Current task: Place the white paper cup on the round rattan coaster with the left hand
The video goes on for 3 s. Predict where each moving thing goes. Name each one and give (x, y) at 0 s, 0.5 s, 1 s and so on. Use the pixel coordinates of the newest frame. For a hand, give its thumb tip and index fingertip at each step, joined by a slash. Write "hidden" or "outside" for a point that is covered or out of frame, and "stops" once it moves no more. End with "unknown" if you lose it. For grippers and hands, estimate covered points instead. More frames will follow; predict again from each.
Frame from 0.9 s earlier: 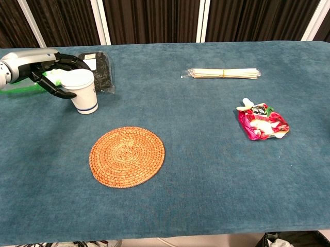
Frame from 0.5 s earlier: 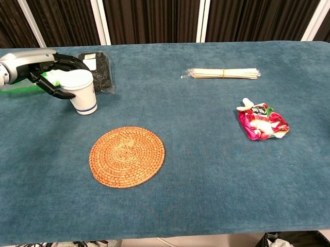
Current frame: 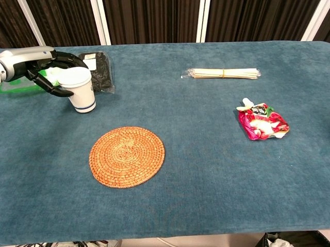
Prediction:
white paper cup: (78, 90) (78, 90) (120, 99) (134, 114) (127, 131) (123, 138) (123, 139)
left robot hand: (73, 94)/(88, 69) (73, 94)/(88, 69) (111, 105)/(135, 75) (125, 121)/(151, 90) (118, 138)/(146, 108) (104, 148)/(143, 98) (54, 111)/(93, 49)

